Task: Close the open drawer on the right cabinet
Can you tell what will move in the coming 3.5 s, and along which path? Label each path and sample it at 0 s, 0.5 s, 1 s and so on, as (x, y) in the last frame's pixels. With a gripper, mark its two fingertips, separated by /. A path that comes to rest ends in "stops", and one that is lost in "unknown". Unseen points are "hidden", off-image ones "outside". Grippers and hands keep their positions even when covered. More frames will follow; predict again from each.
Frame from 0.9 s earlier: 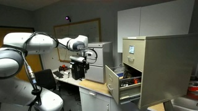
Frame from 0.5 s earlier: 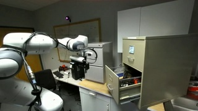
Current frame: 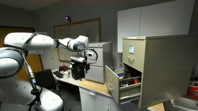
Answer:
beige filing cabinet drawer: (123, 84) (123, 84) (123, 84) (124, 84) (124, 84) (127, 83) (130, 82) (132, 82)
black robot gripper: (87, 73)/(88, 71) (90, 73)/(87, 71) (96, 72)/(93, 70) (103, 70)/(101, 68) (109, 68)/(108, 67) (116, 70)/(114, 68) (123, 71)/(121, 70) (127, 69)/(125, 67)

